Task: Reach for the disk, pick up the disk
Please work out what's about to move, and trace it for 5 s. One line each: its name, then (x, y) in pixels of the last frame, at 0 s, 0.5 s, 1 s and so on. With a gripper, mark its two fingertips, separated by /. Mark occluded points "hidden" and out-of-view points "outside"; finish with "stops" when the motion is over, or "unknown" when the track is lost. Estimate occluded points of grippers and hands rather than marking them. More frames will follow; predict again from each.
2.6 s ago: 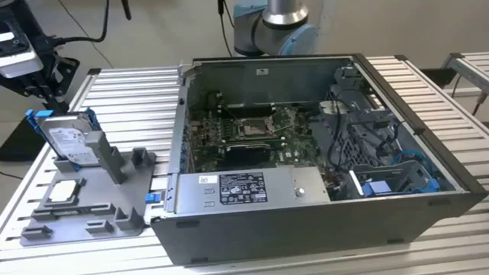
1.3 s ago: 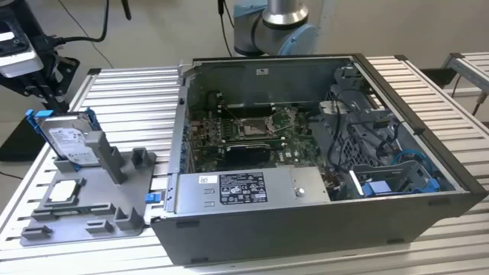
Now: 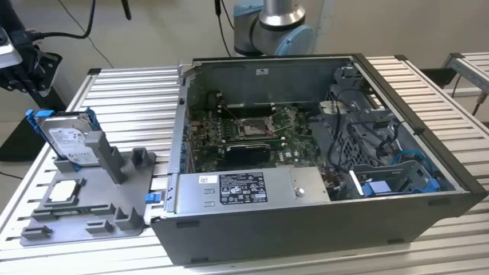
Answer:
gripper: (46, 110)/(46, 110) (37, 109)/(37, 109) (35, 107)/(35, 107) (38, 106)/(38, 106) (43, 106)/(43, 106) stops

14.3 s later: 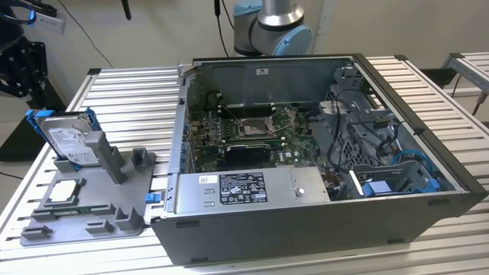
gripper: (50, 90)/(20, 119) (49, 90)/(20, 119) (49, 90)/(20, 119) (49, 90)/(20, 119) (52, 93)/(23, 123) (53, 97)/(27, 127) (55, 100)/(31, 130) (57, 104)/(34, 134) (59, 107)/(36, 138) (61, 111)/(40, 141) (63, 114)/(43, 144)

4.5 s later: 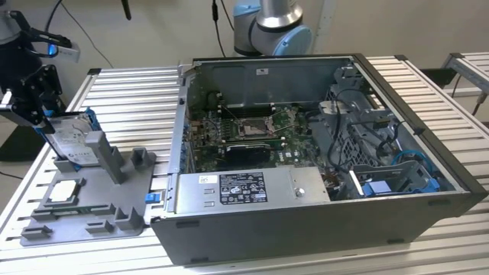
gripper: (61, 111)/(40, 141) (63, 114)/(43, 144) (65, 117)/(46, 148) (67, 121)/(48, 151) (69, 124)/(51, 154) (70, 125)/(52, 155) (71, 125)/(53, 155) (71, 125)/(53, 155) (66, 143)/(66, 143) stops

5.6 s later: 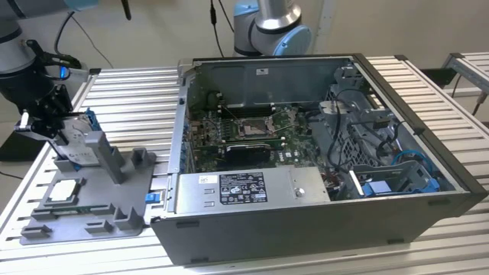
hard disk in blue caddy: (74, 139) (74, 139) (74, 139) (74, 139) (74, 138) (72, 135) (71, 133) (70, 130) (66, 124) (61, 118) (57, 112)
gripper: (66, 143)/(66, 143) (66, 143)/(66, 143) (66, 143)/(66, 143) (66, 142)/(66, 142) (66, 142)/(66, 142) (65, 141)/(65, 141) (62, 138)/(62, 138) (60, 134)/(60, 134) (56, 129)/(56, 129) (51, 122)/(51, 122) (44, 113)/(44, 113)

